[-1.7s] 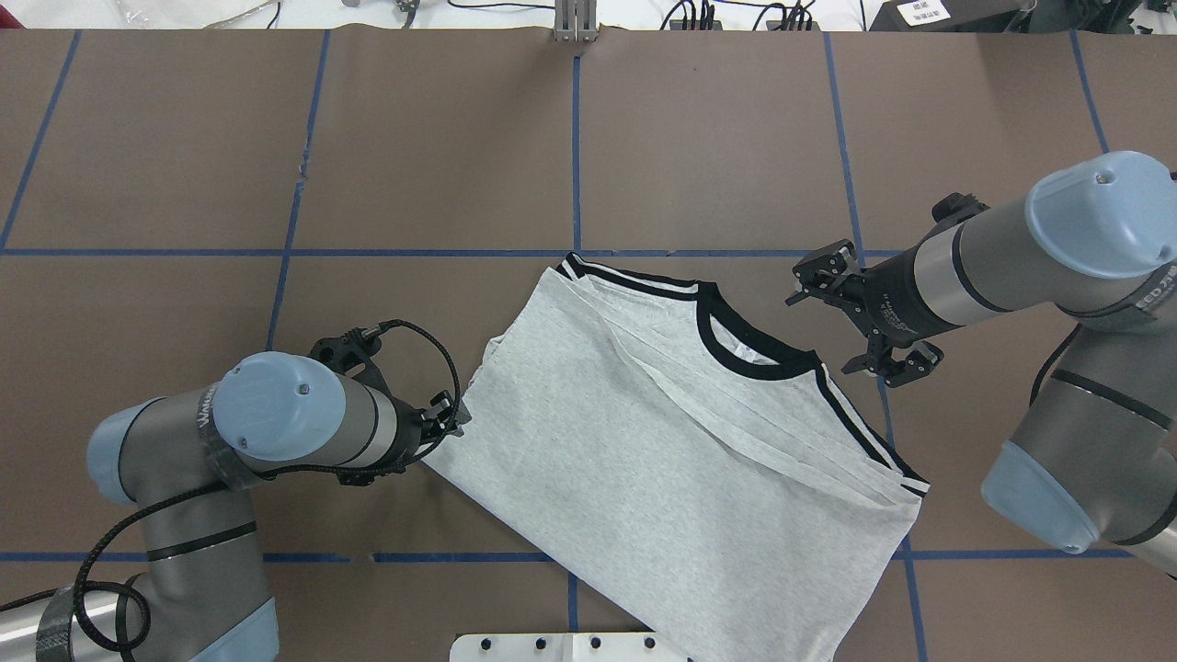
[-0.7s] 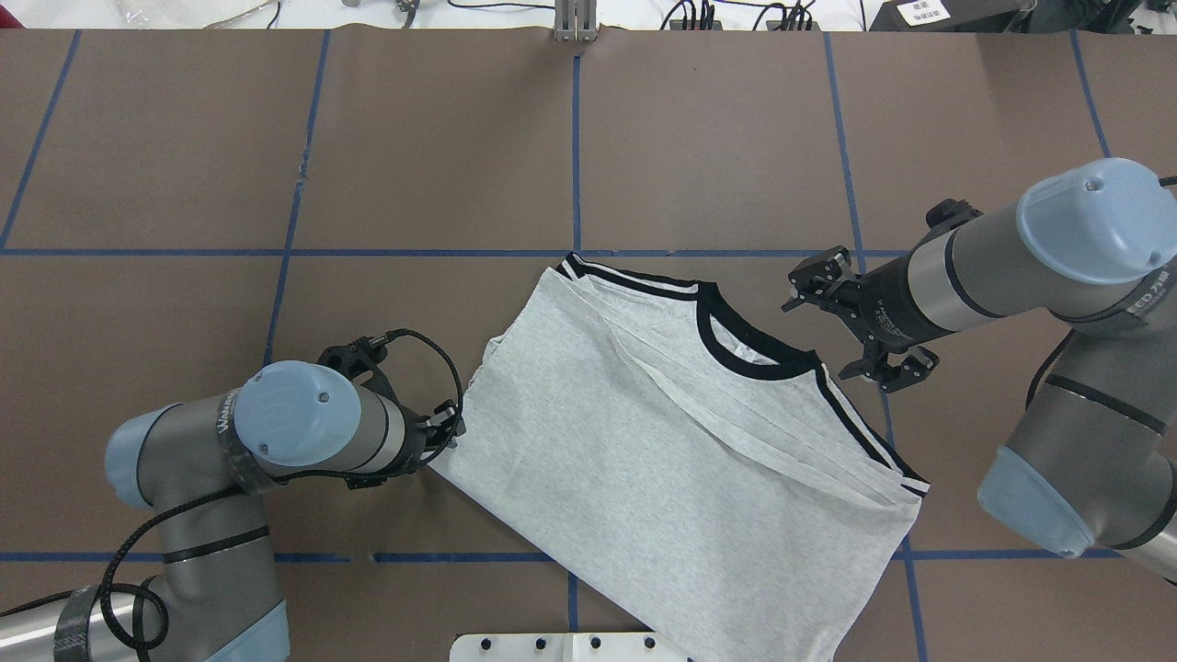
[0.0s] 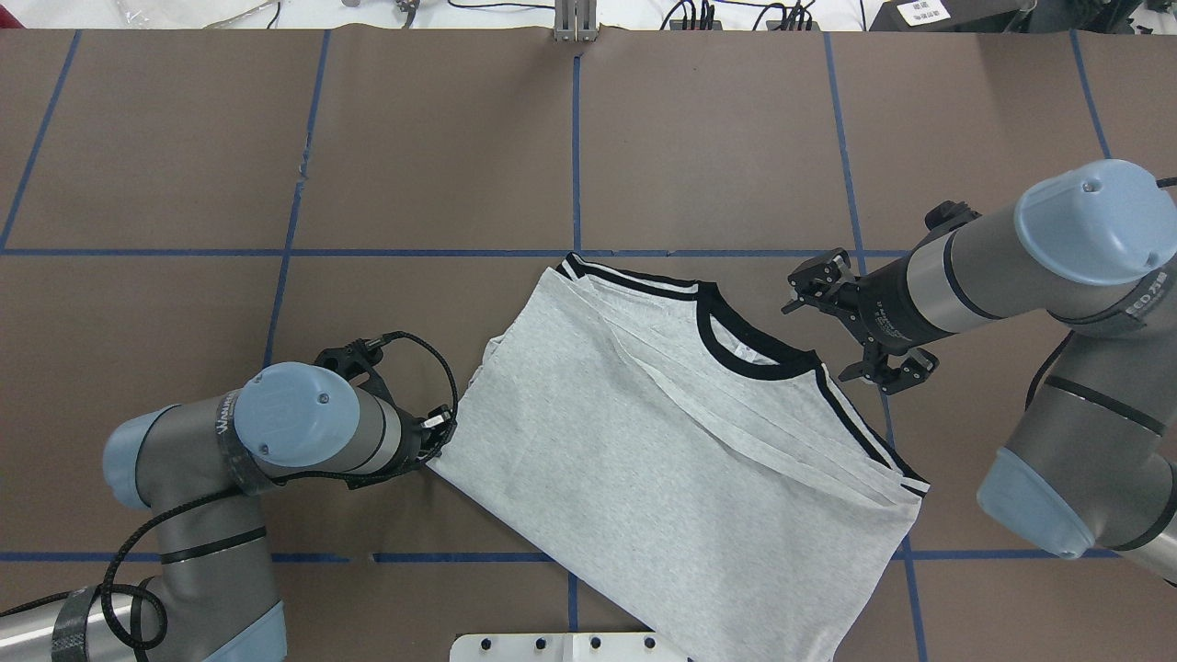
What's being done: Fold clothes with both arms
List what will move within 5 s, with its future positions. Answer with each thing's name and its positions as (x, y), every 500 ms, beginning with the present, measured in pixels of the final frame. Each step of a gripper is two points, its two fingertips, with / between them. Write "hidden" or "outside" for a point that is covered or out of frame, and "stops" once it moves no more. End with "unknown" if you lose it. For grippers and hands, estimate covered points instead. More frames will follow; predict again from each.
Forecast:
grey T-shirt with black trim: (680, 456) (648, 428) (616, 400) (584, 373) (576, 358) (569, 343) (562, 329) stops
robot's left gripper: (415, 460)/(435, 448) (415, 446)/(417, 446) (384, 341)/(386, 340) (409, 204)/(410, 204) (445, 139)/(446, 138) (444, 129)/(467, 119) (370, 182)/(423, 157) (338, 201)/(392, 180) stops
robot's right gripper: (789, 311)/(841, 372) (790, 310)/(843, 372) (795, 308)/(847, 370) (792, 303)/(845, 365) (761, 273)/(812, 335) (692, 276)/(747, 332) (633, 344)/(699, 384) (611, 413)/(687, 420) (603, 442)/(674, 436) (623, 468)/(693, 456) (676, 494)/(747, 479)

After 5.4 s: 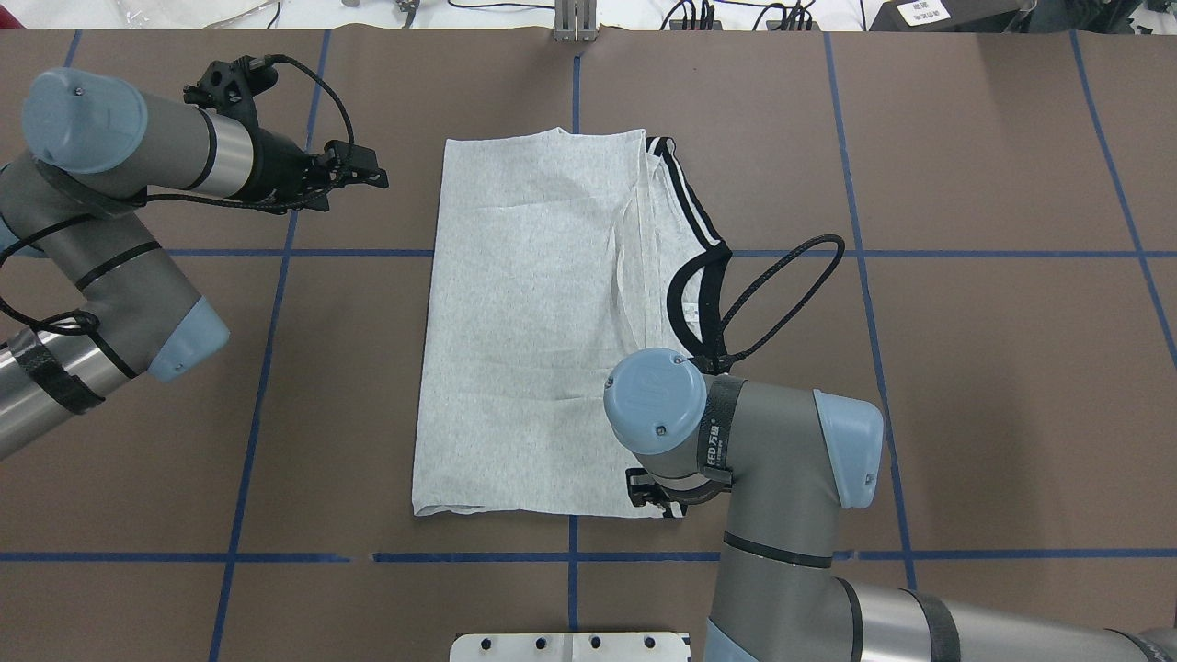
robot's left gripper: (329, 201)/(383, 181) (326, 202)/(381, 182) (327, 201)/(381, 180) (327, 197)/(383, 175) (324, 196)/(381, 174) (320, 197)/(377, 175) (310, 199)/(367, 176) (311, 201)/(368, 177) (347, 302)/(401, 266) (363, 442)/(417, 400) (405, 514)/(455, 473)
robot's right gripper: (656, 496)/(730, 492) (621, 467)/(688, 497) (632, 449)/(681, 495) (644, 456)/(683, 505) (650, 462)/(690, 515) (643, 484)/(688, 544) (650, 490)/(679, 530) (661, 500)/(663, 503) (671, 503)/(674, 506) stops

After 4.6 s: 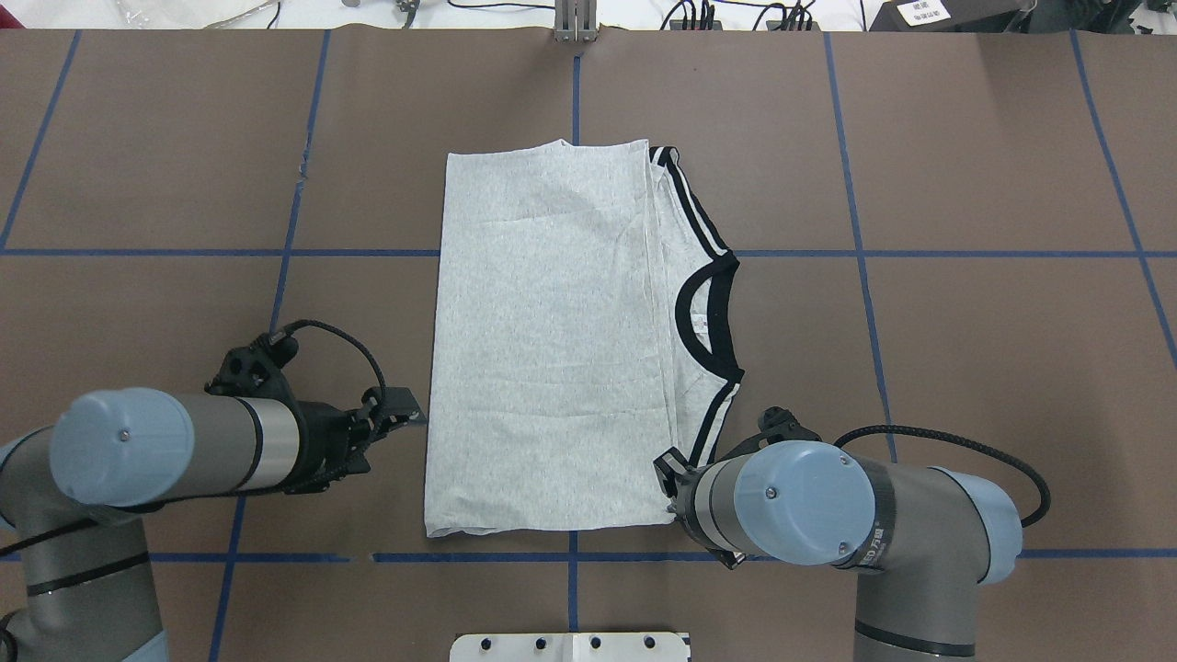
grey T-shirt with black trim: (570, 342) (570, 342) (570, 342) (570, 342) (570, 353) (579, 392) (579, 358) (574, 326) (569, 310) (565, 296) (565, 296)
robot's left gripper: (367, 455)/(420, 412) (410, 519)/(460, 479) (421, 527)/(461, 495) (434, 516)/(450, 503) (448, 520)/(450, 519) (461, 544)/(462, 543) (448, 450)/(450, 449) (447, 335)/(449, 334) (433, 257)/(435, 256) (414, 212)/(429, 206) (350, 148)/(403, 130)
robot's right gripper: (677, 508)/(679, 511) (675, 507)/(677, 510) (674, 506)/(677, 509) (674, 506)/(676, 509) (677, 507)/(679, 510) (701, 562)/(704, 566) (710, 419)/(712, 423) (684, 290)/(686, 294) (650, 242)/(652, 246) (642, 193)/(654, 208) (689, 74)/(736, 116)

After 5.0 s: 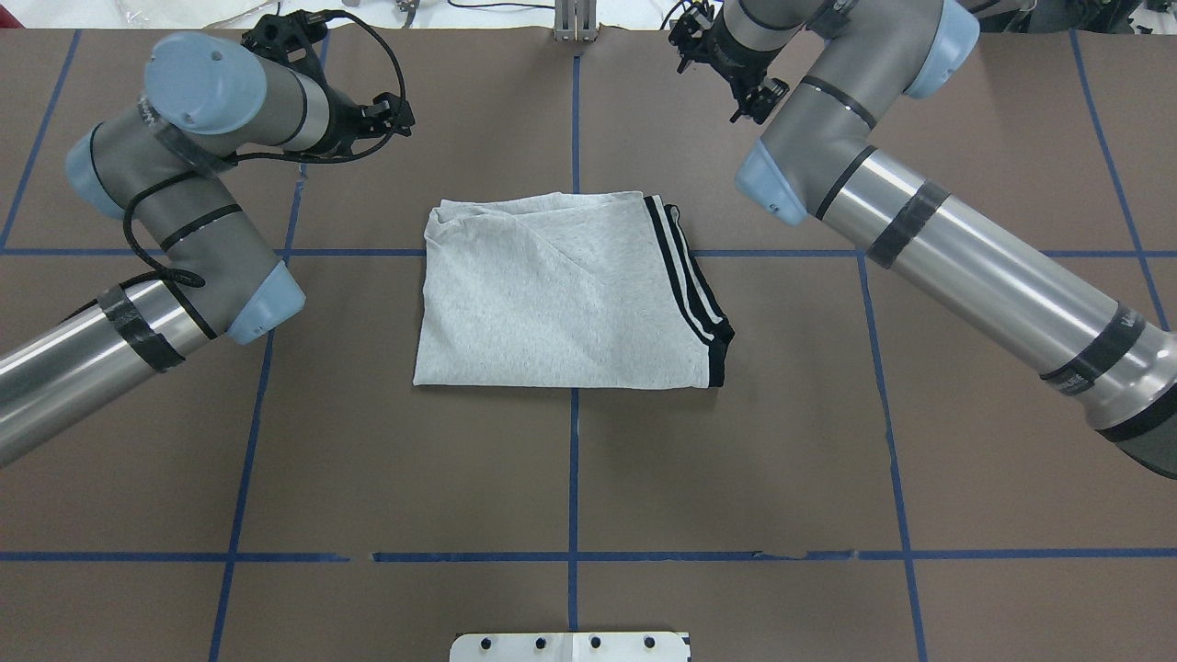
robot's left gripper: (351, 149)/(404, 131) (273, 112)/(336, 110) (120, 83)/(186, 100) outside outside outside outside outside stops
robot's right gripper: (686, 77)/(731, 118) (821, 59)/(880, 92) (1011, 89)/(1080, 105) outside outside outside outside outside outside outside outside

